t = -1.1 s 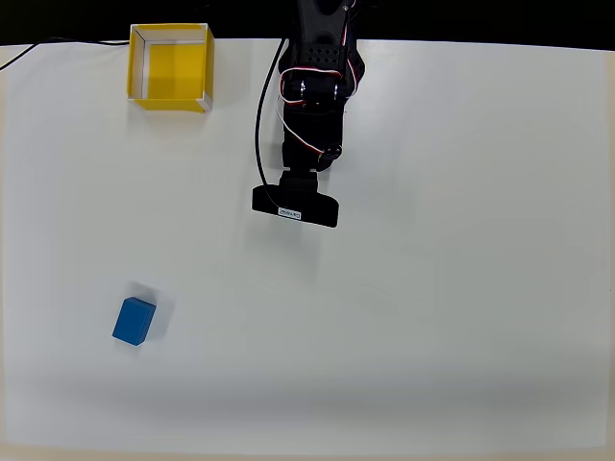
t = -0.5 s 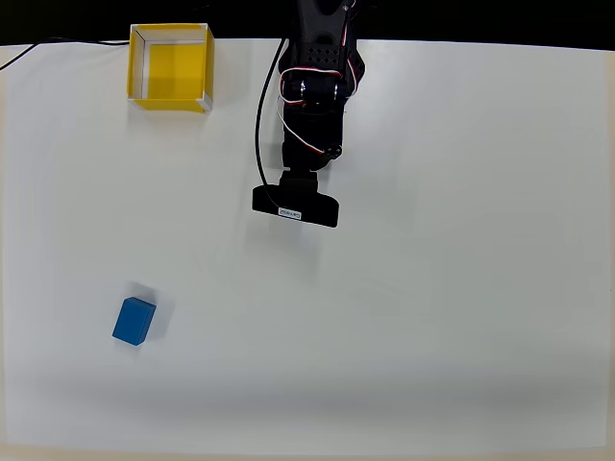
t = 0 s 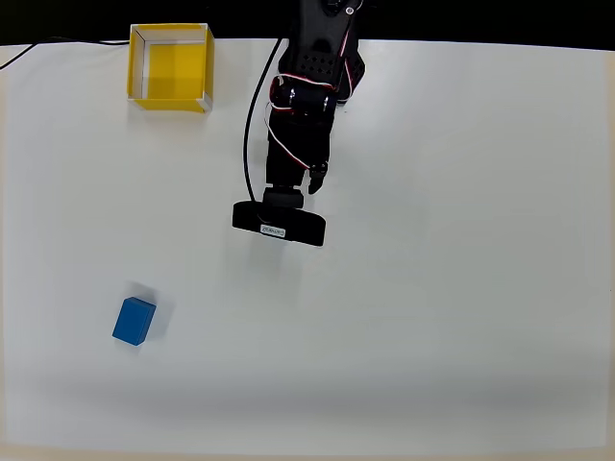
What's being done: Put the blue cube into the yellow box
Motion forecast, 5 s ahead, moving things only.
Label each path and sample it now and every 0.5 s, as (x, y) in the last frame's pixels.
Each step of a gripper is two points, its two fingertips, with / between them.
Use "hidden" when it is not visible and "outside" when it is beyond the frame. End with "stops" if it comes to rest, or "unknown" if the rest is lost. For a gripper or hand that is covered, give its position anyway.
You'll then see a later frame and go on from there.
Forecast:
blue cube: (135, 321) (135, 321) (135, 321) (135, 321) (135, 321) (135, 321) (135, 322) (135, 323) (133, 321) (116, 293) (80, 179)
gripper: (287, 192)/(304, 193) (205, 240)/(256, 264) (152, 275)/(200, 309) (132, 283)/(179, 318) (119, 292)/(164, 328) (118, 303)/(160, 340) (125, 314)/(162, 344) (126, 316)/(148, 331) (128, 313)/(148, 327) (114, 296)/(134, 312) (61, 165)/(75, 191)

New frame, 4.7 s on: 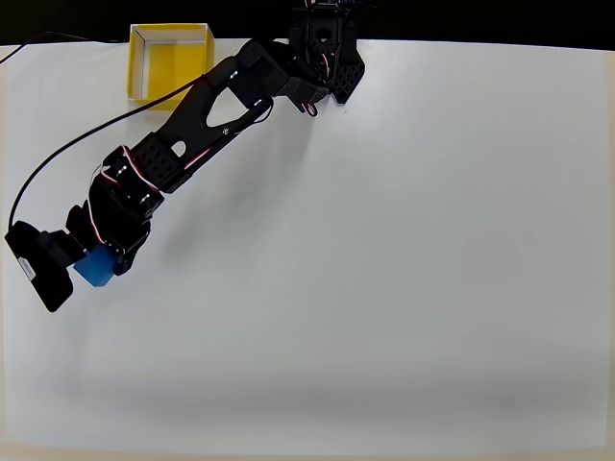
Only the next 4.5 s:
blue cube: (98, 263) (67, 123) (111, 76) (144, 63) (164, 72) (179, 79) stops
gripper: (93, 253)/(112, 273) (67, 111)/(76, 139) (118, 51)/(122, 78) (157, 52)/(159, 77) (165, 55)/(166, 80) (161, 50)/(160, 93) (182, 51)/(186, 68) (213, 148)/(213, 148) (300, 178)/(300, 178) (311, 172)/(311, 172)

